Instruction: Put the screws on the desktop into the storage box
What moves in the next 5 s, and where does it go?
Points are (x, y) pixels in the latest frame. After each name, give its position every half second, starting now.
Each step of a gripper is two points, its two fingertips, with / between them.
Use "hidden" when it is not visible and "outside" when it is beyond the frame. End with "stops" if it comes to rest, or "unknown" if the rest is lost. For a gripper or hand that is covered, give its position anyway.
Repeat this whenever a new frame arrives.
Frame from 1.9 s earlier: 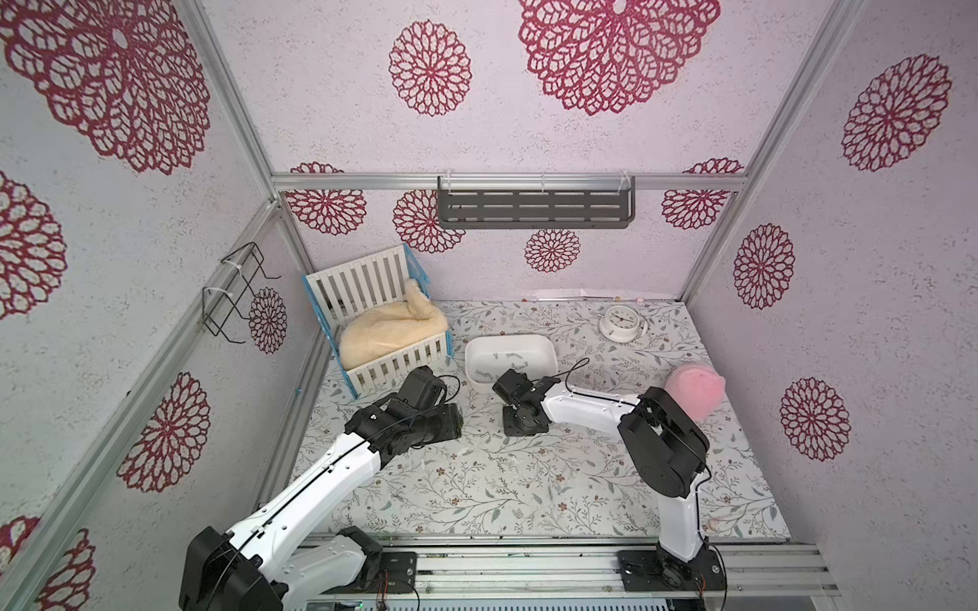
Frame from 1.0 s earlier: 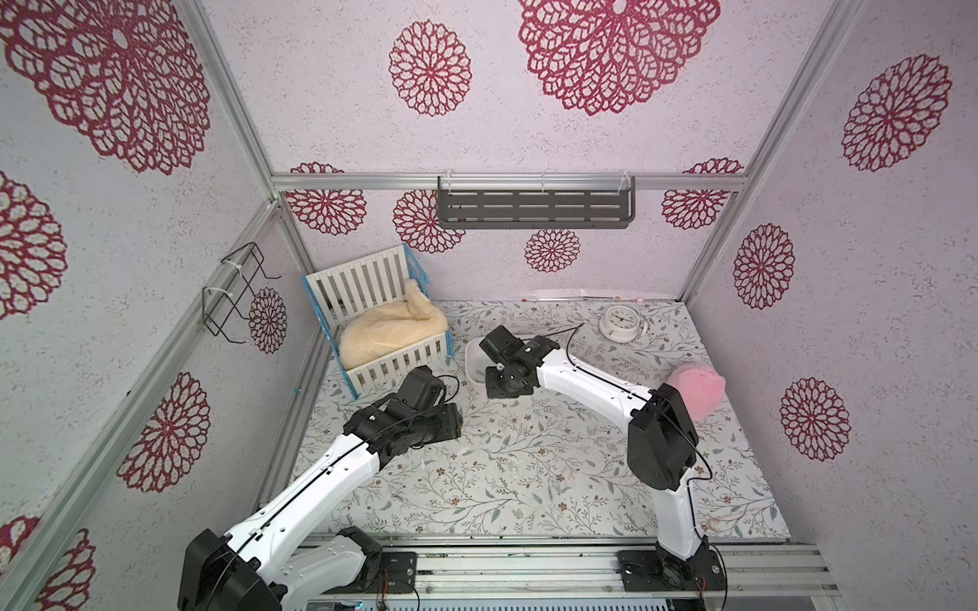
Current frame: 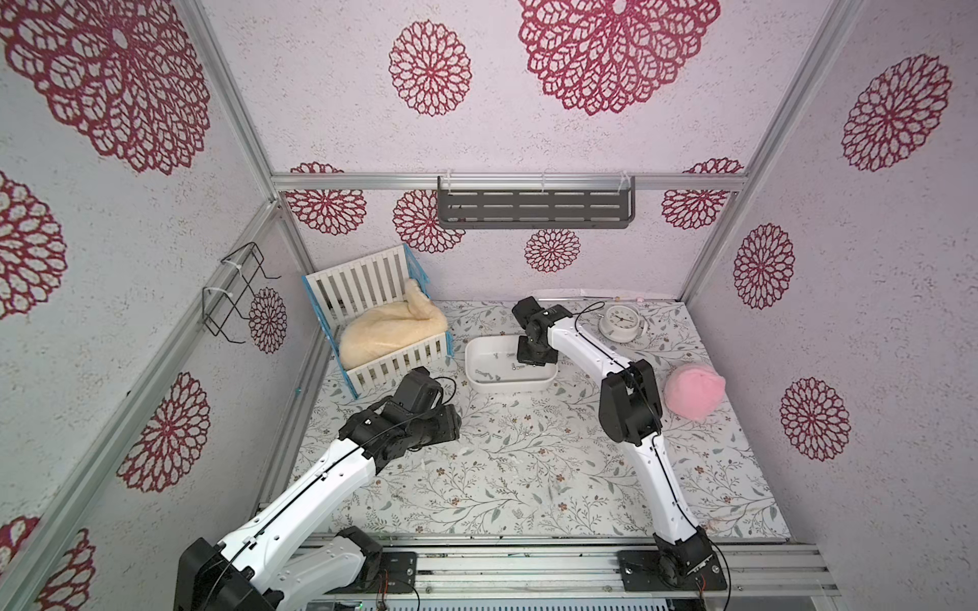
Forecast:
right gripper: (526, 364)/(530, 364) (523, 361)/(531, 361) (502, 365)/(511, 365) (519, 413)/(528, 414) (523, 431)/(532, 432) (519, 430)/(528, 431) (522, 433)/(531, 433) stops

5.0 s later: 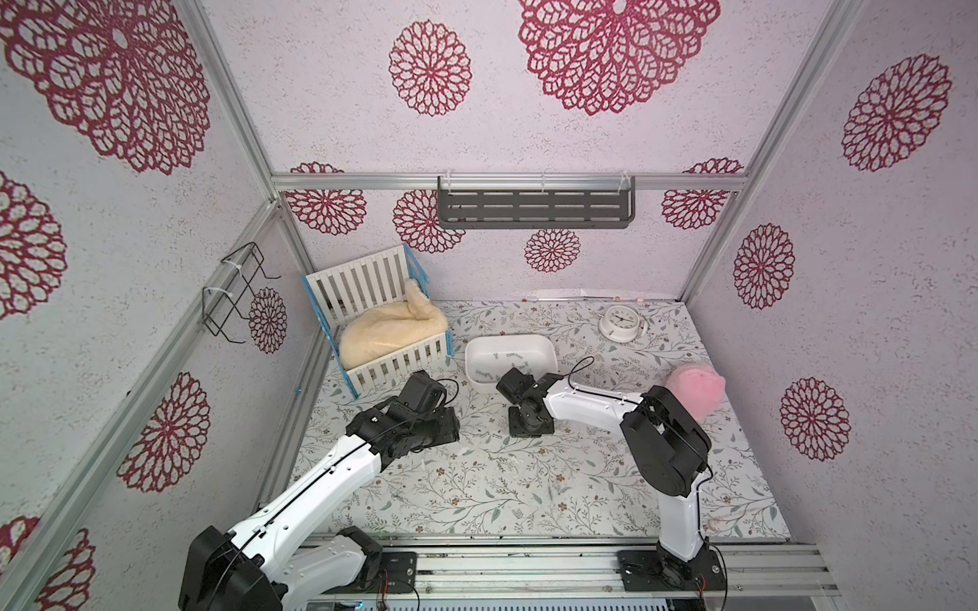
left gripper: (458, 432)/(458, 422) (458, 433)/(458, 422) (454, 436)/(454, 425) (450, 438)/(450, 427) (447, 441)/(447, 430) (443, 443)/(443, 433) (443, 444)/(443, 434) (447, 443)/(447, 433) (456, 441)/(457, 432) (465, 439)/(472, 434) (476, 435)/(486, 435)
right gripper: (527, 434)/(532, 434) (522, 419)/(526, 419) (507, 381)/(511, 381) (496, 356)/(500, 356) (493, 363)/(497, 364) (490, 368)/(495, 369) (491, 367)/(500, 369) (506, 369)/(515, 370) (532, 383)/(539, 388) (550, 401)/(557, 408) (563, 405)/(569, 413)

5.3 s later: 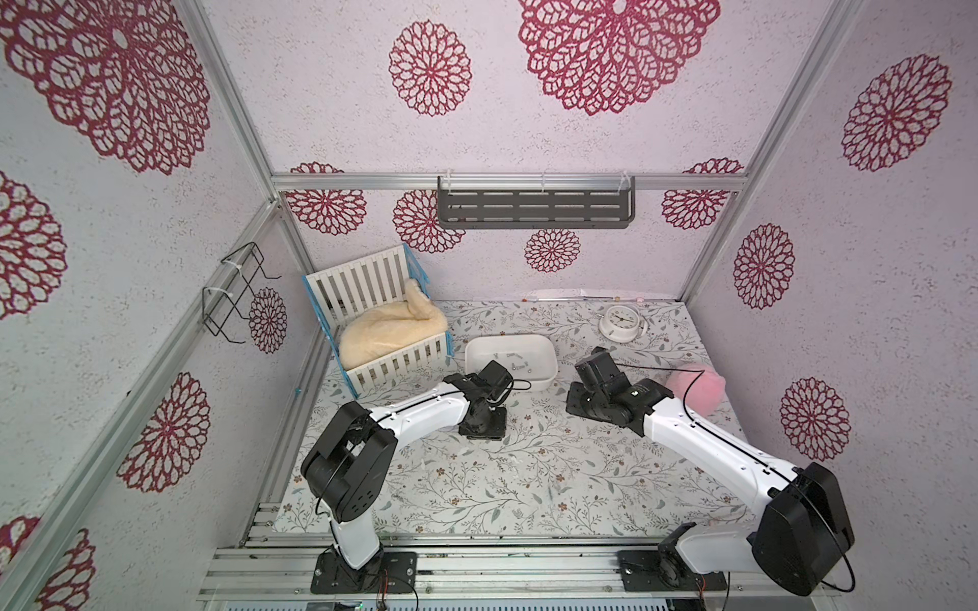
left gripper: (481, 435)/(492, 437) (486, 434)/(497, 437) (488, 435)/(498, 438) (490, 435)/(498, 438) (492, 434)/(498, 436) (493, 430)/(498, 431) (491, 409)/(496, 410) (489, 388)/(493, 390) (486, 368)/(491, 370) stops

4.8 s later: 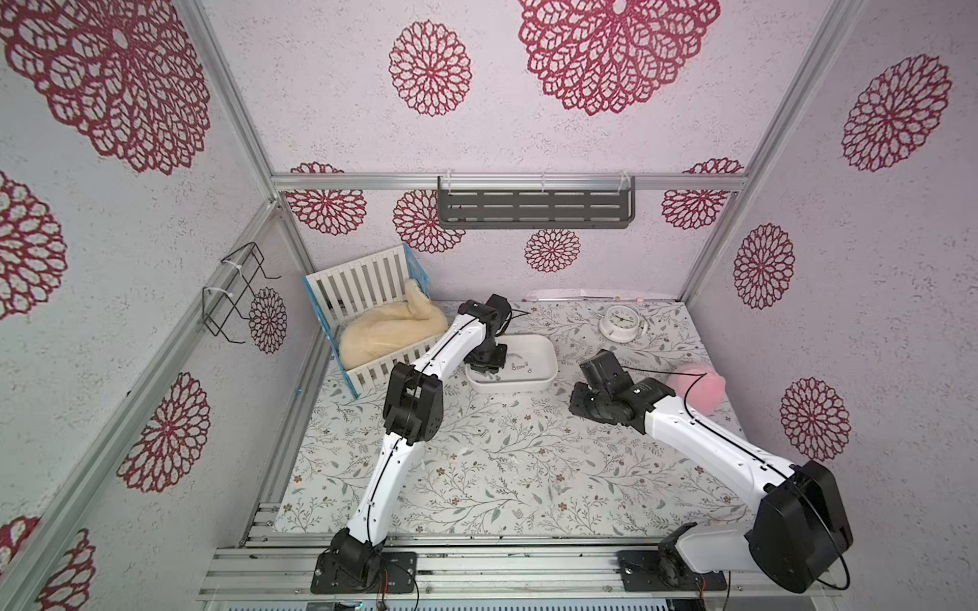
left gripper: (483, 370)/(491, 371) (482, 361)/(491, 363) (480, 341)/(489, 342) (464, 356)/(473, 355) (458, 375)/(463, 367) (454, 383)/(457, 373) (437, 405)/(438, 394) (422, 422)/(422, 411) (416, 423)/(416, 412) (410, 423)/(410, 413) (408, 425)/(408, 414)
right gripper: (573, 408)/(578, 415) (572, 408)/(577, 415) (571, 408)/(575, 415) (558, 410)/(562, 418) (545, 415)/(551, 422) (529, 415)/(536, 422) (508, 421)/(517, 426) (491, 427)/(500, 430) (487, 430)/(497, 433) stops

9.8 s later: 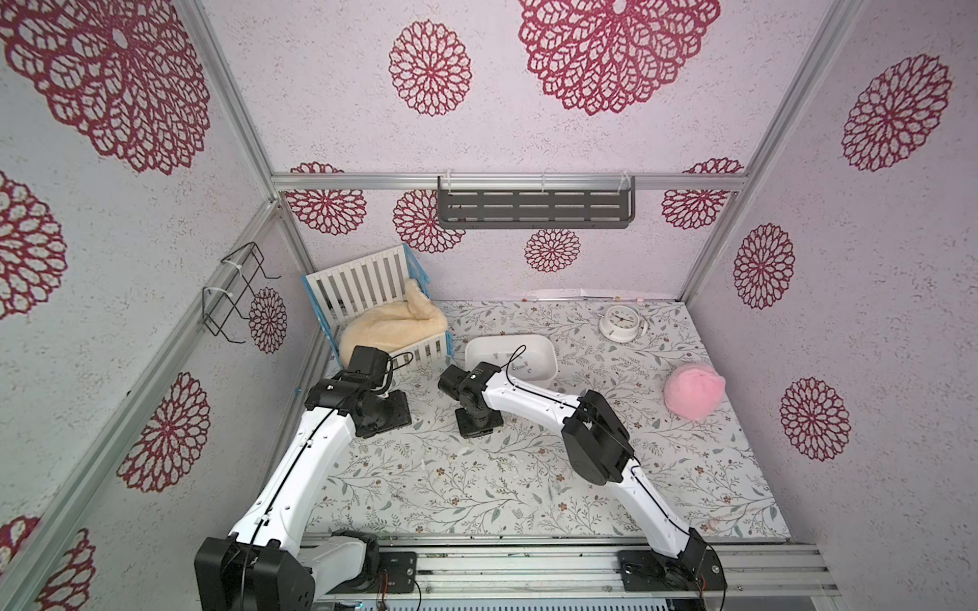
left gripper: (405, 422)/(405, 411) (405, 422)/(405, 411) (405, 422)/(405, 411) (405, 422)/(405, 411) (406, 422)/(406, 411) (408, 422)/(408, 411) (411, 422)/(411, 411) (414, 423)/(414, 412) (423, 423)/(425, 414) (435, 423)/(441, 417) (447, 423)/(457, 420)
right gripper: (475, 434)/(484, 432) (481, 437)/(486, 435) (495, 405)/(500, 403) (518, 364)/(523, 364) (522, 363)/(526, 364) (526, 362)/(530, 364) (525, 361)/(533, 364) (525, 350)/(534, 353) (535, 353)/(543, 357) (549, 368)/(557, 373) (564, 383)/(570, 389)

